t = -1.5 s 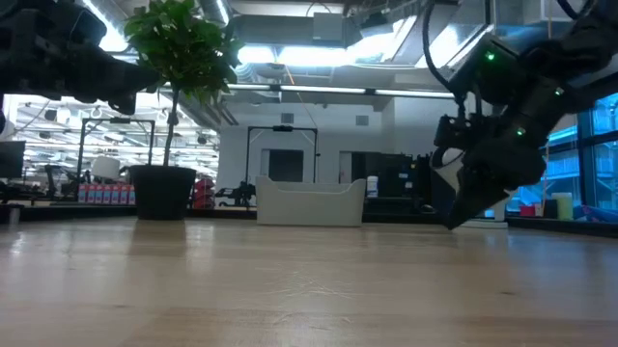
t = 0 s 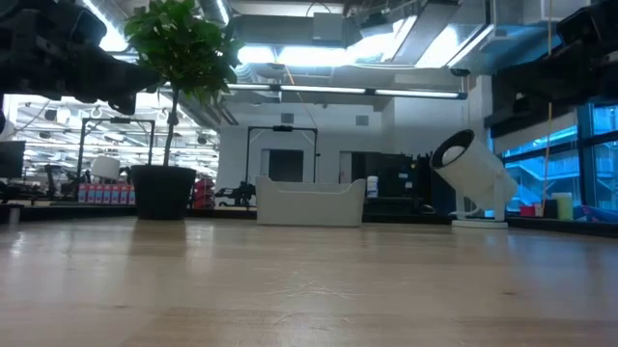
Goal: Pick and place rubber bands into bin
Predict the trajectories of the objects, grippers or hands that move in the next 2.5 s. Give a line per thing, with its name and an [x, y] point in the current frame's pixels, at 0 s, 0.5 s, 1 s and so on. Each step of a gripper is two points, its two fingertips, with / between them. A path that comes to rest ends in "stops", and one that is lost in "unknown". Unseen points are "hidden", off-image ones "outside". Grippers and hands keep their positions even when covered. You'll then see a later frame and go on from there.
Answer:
robot's right gripper: [500, 74]/[500, 75] [507, 84]/[507, 84] stops

